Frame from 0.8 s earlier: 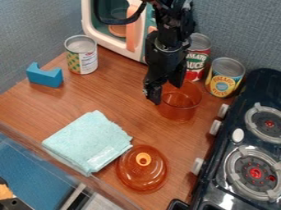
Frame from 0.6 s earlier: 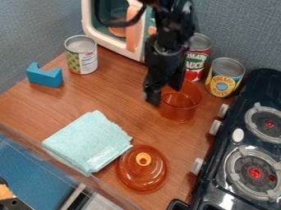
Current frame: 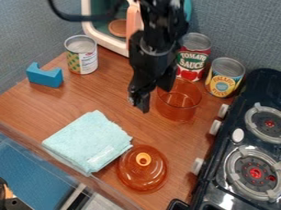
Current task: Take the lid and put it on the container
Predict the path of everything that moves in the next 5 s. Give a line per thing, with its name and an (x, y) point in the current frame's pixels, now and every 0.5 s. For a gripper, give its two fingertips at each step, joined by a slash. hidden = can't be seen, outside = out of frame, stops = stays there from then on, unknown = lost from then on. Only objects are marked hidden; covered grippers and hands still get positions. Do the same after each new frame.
transparent orange lid: (142, 168) (142, 168) (142, 168) (143, 166) (144, 155) (146, 144) (168, 109) (182, 88) (182, 88) (181, 90) (180, 92)
black robot gripper: (145, 112)/(167, 91) (135, 152)/(161, 127) (132, 163)/(157, 142) (130, 170)/(153, 152) (135, 156)/(153, 141) (139, 142)/(154, 129) (161, 107)/(173, 96) (178, 85)/(189, 75) (180, 85)/(190, 75) (179, 87)/(189, 78) (179, 89)/(189, 80)

